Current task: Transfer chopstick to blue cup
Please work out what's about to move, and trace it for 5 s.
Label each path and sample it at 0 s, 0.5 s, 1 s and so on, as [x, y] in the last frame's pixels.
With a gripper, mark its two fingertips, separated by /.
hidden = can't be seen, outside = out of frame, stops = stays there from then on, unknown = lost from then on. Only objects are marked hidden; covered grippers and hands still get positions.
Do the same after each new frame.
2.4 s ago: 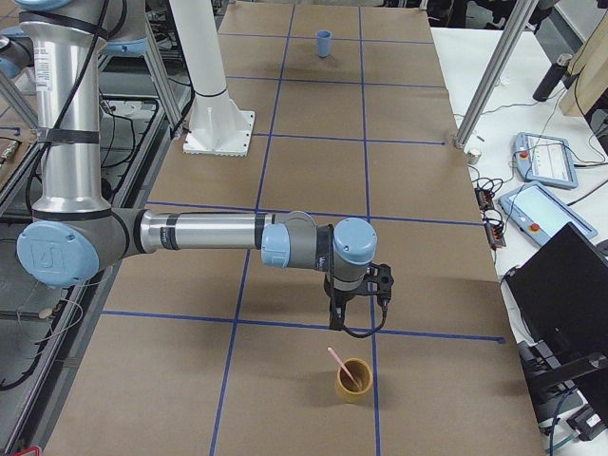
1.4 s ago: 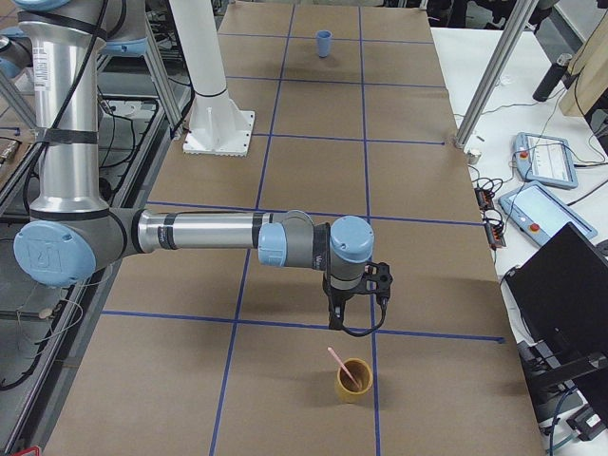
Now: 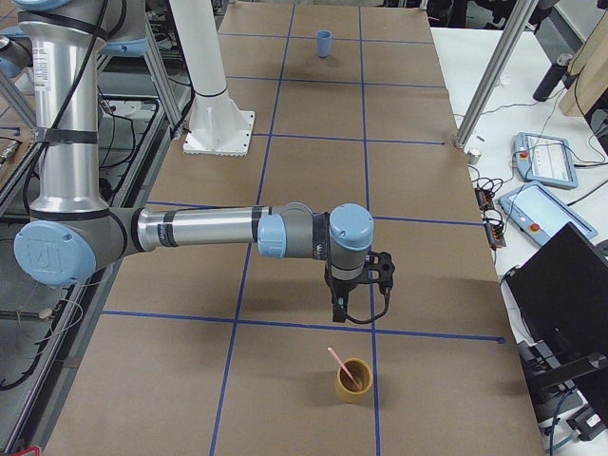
blue cup: [324, 44] [324, 44] [324, 44] [324, 44] [324, 44] [324, 44] [324, 44] [331, 45] [342, 47] [352, 52] [352, 78]
robot's left gripper: outside [343, 5]/[340, 12] [333, 14]/[330, 21] [330, 19]/[327, 27] [329, 25]/[326, 32] [328, 30]/[325, 37] [326, 36]/[324, 40] [325, 37]/[325, 37] [336, 33]/[336, 34] [350, 44]/[351, 44] [347, 79]/[348, 79]

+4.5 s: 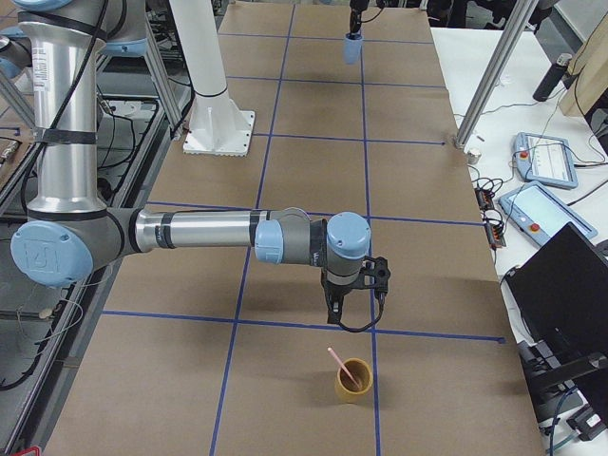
blue cup: [352, 49] [352, 76] [352, 103] [350, 118] [346, 122] stops
robot's left gripper: [350, 42]/[350, 42] [347, 76]/[347, 76] [352, 104]/[352, 104] [345, 111]/[346, 112] [342, 114]/[342, 114] [340, 116]/[341, 117] [341, 117]/[342, 120] [346, 99]/[349, 109] [357, 74]/[361, 82] stops
robot's right gripper: [335, 284]/[333, 317] [334, 284]/[332, 318] [335, 284]/[332, 317] [335, 283]/[333, 316] [334, 282]/[332, 316] [335, 282]/[332, 315] [335, 282]/[332, 316] [337, 278]/[336, 312] [344, 283]/[341, 319] [365, 309]/[358, 346] [361, 323]/[353, 360]

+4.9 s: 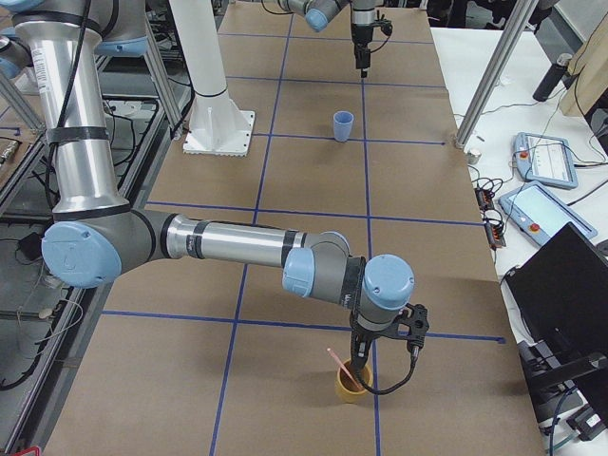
pink chopstick: [346, 370] [346, 370] [346, 370] [346, 370] [346, 369] [347, 367] [350, 361] [368, 325] [386, 289] [401, 251] [396, 176]
robot's left gripper: [358, 70]/[363, 78] [358, 71]/[362, 79] [357, 71]/[362, 79] [357, 72]/[361, 80] [357, 72]/[361, 80] [357, 72]/[361, 80] [356, 72]/[361, 80] [356, 72]/[361, 80] [356, 71]/[361, 79] [362, 60]/[364, 68] [368, 39]/[368, 48]
robot's right gripper: [364, 320]/[356, 357] [350, 329]/[342, 365] [338, 336]/[332, 371] [333, 348]/[331, 363] [334, 353]/[333, 359] [330, 360]/[330, 364] [328, 342]/[327, 346] [321, 323]/[319, 327] [327, 313]/[326, 317] [385, 222]/[384, 226] [392, 135]/[391, 138]

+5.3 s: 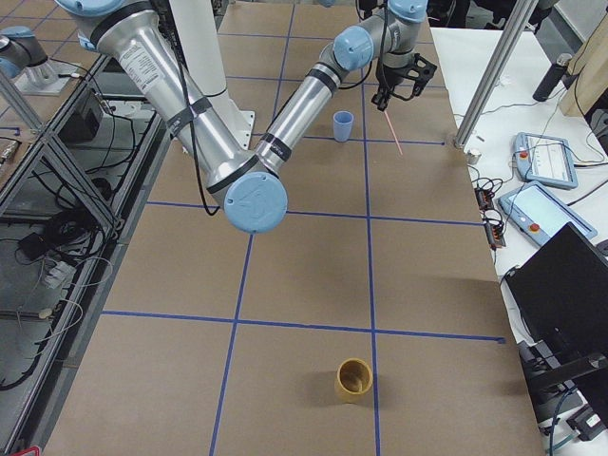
pink chopstick: [393, 132] [369, 101] [354, 94] [341, 94] [339, 101] [337, 108] [334, 114] stops
robot's left gripper: [368, 33]/[368, 42] [368, 27]/[367, 36] [367, 27]/[365, 37] [367, 27]/[365, 37] [367, 27]/[365, 37] [367, 27]/[365, 37] [367, 27]/[365, 37] [368, 26]/[366, 35] [369, 17]/[368, 27] [368, 4]/[365, 14] outside/[354, 1]
robot's right gripper: [383, 109]/[381, 111] [359, 79]/[357, 81] [340, 65]/[338, 67] [332, 74]/[331, 75] [328, 81]/[326, 83] [328, 93]/[327, 95] [333, 90]/[329, 96] [347, 78]/[341, 96] [370, 126]/[368, 147] [376, 193]/[373, 218] [360, 249]/[359, 279]

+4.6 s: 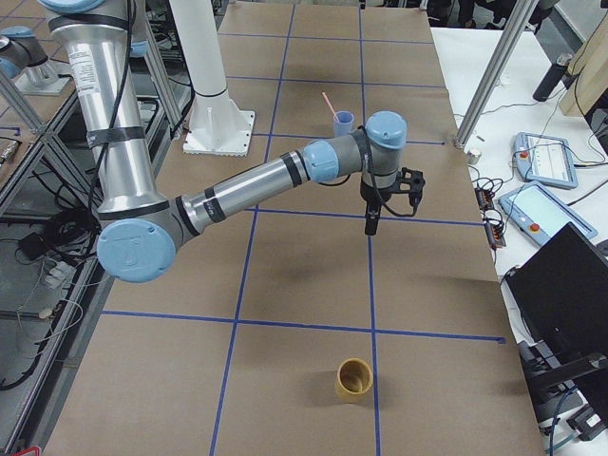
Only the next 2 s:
robot's left gripper: [367, 0]/[363, 10] outside/[352, 1] outside/[347, 1] outside outside/[342, 1]
robot's right gripper: [373, 206]/[370, 233] [357, 259]/[356, 289] [345, 292]/[343, 325] [342, 298]/[340, 331] [341, 291]/[338, 325]

